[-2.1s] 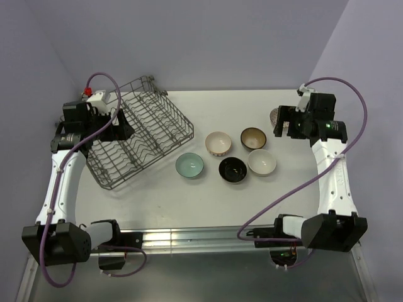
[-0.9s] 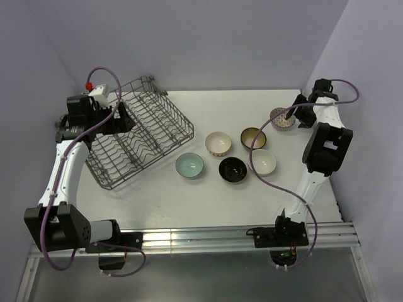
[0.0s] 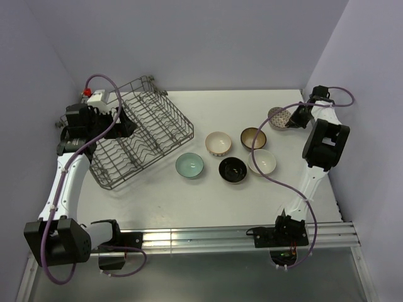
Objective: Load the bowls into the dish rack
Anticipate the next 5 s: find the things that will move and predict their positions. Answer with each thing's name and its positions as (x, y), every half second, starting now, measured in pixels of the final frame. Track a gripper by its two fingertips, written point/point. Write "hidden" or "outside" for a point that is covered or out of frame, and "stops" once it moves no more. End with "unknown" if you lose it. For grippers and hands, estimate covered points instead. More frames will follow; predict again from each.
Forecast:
brown patterned bowl: (280, 118) (273, 101) (238, 86) (205, 103) (198, 107) (196, 109) (195, 111) (194, 112) (188, 112) (173, 108) (153, 101)
robot's left gripper: (116, 126)/(136, 125) (119, 117)/(138, 119) (127, 98)/(142, 101) (158, 107)/(163, 104) (179, 113)/(184, 109) (181, 112)/(187, 108) (182, 116)/(189, 111) (185, 117)/(190, 114) (181, 119)/(188, 115) (162, 112)/(172, 106) (138, 97)/(152, 94)
robot's right gripper: (287, 126)/(287, 126) (276, 111)/(276, 111) (243, 91)/(243, 91) (211, 103)/(211, 103) (203, 107)/(203, 107) (201, 108)/(201, 108) (200, 110)/(200, 110) (200, 111)/(200, 111) (196, 114)/(201, 114) (193, 115)/(205, 114) (194, 119)/(207, 118)

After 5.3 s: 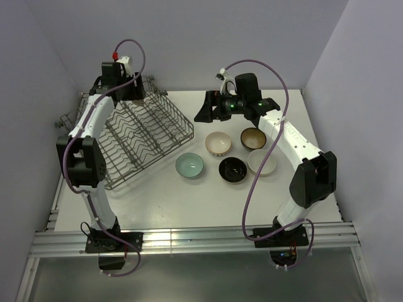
robot's left gripper: (130, 95)/(145, 94) (127, 95)/(142, 97) (127, 89)/(141, 96) (131, 89)/(143, 100) (134, 89)/(143, 101) (135, 91)/(143, 104) (135, 91)/(143, 104) (137, 92)/(145, 107) (140, 94)/(148, 110) (135, 82)/(148, 97) (125, 80)/(142, 91)
robot's right gripper: (194, 119)/(207, 117) (195, 119)/(208, 117) (196, 120)/(210, 118) (198, 122)/(211, 119) (198, 123)/(211, 120) (198, 125)/(211, 123) (198, 126)/(211, 124) (198, 127)/(211, 124) (197, 128)/(211, 126) (199, 127)/(213, 123) (216, 134)/(232, 124)

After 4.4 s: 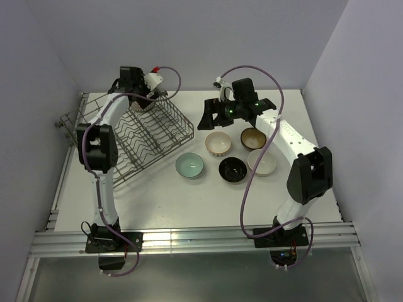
black bowl with tan exterior: (232, 171) (232, 171) (232, 171) (232, 171) (232, 171) (231, 172) (221, 152) (201, 121) (188, 109) (183, 108) (183, 108)
robot's left gripper: (136, 85)/(149, 101) (125, 77)/(143, 89) (132, 112)/(147, 126) (143, 130)/(155, 144) (143, 132)/(155, 146) (144, 134)/(156, 148) (142, 135)/(156, 147) (147, 122)/(161, 125) (157, 112)/(166, 105) (170, 116)/(177, 108) (172, 118)/(180, 109)
robot's right gripper: (198, 128)/(212, 124) (213, 131)/(229, 123) (230, 156)/(244, 143) (231, 163)/(241, 153) (232, 163)/(239, 157) (235, 166)/(236, 166) (230, 156)/(231, 155) (203, 116)/(204, 116) (189, 112)/(189, 112) stops

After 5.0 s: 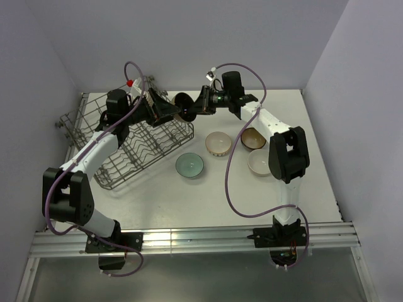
black bowl with tan exterior: (183, 108) (181, 110) (179, 113) (168, 109) (149, 107) (143, 109) (148, 110) (150, 111) (152, 113) stops
robot's left gripper: (173, 118)/(180, 109) (171, 118)/(180, 111) (171, 118)/(178, 112) (159, 113)/(167, 107) (144, 109)/(157, 104) (136, 110)/(150, 109) (139, 108)/(154, 110) (140, 110)/(154, 113) (143, 109)/(157, 113) (143, 110)/(159, 114) (144, 110)/(162, 115)
robot's right gripper: (187, 112)/(188, 112) (183, 115)/(184, 116) (183, 116)/(184, 117) (178, 116)/(188, 119) (180, 120)/(192, 123) (182, 120)/(194, 123) (183, 120)/(195, 123) (188, 118)/(200, 121) (191, 117)/(203, 120) stops

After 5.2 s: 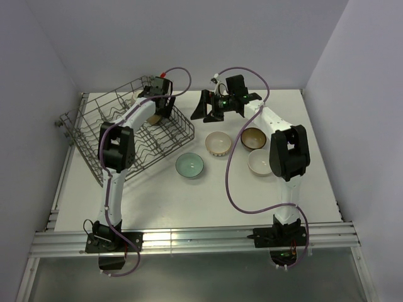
robot's left gripper: (146, 109)/(163, 115) (146, 108)/(164, 115) (147, 107)/(164, 115) (147, 107)/(164, 115) (148, 109)/(165, 119) (152, 112)/(167, 123) (149, 110)/(164, 120) (150, 112)/(165, 125) (155, 110)/(169, 124) (157, 111)/(161, 114) (163, 122)/(168, 124)
robot's right gripper: (191, 118)/(203, 121) (192, 119)/(204, 122) (192, 119)/(204, 122) (192, 120)/(204, 123) (192, 120)/(204, 123) (192, 120)/(205, 123) (193, 121)/(205, 123) (193, 120)/(205, 123) (193, 120)/(206, 122) (199, 115)/(212, 118) (208, 116)/(221, 119)

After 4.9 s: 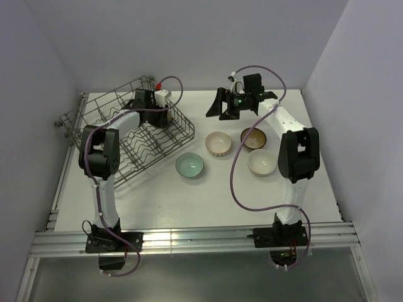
cream bowl with striped exterior: (218, 143) (218, 143) (218, 143) (218, 143) (216, 143) (210, 131) (201, 106) (193, 95) (190, 101) (189, 102) (182, 103)
robot's left gripper: (163, 122)/(167, 124) (162, 121)/(170, 123) (152, 112)/(168, 117) (153, 102)/(169, 108) (148, 104)/(164, 109) (139, 100)/(158, 105) (145, 88)/(161, 89) (167, 101)/(179, 95) (177, 109)/(191, 102) (180, 107)/(189, 103) (174, 109)/(183, 103)
robot's right gripper: (207, 115)/(219, 118) (212, 121)/(226, 123) (217, 130)/(232, 129) (220, 137)/(233, 134) (222, 141)/(227, 140) (224, 142)/(224, 142) (209, 106)/(209, 106) (198, 102)/(198, 102) (194, 108)/(194, 108) (193, 109)/(193, 109) (190, 108)/(195, 112)

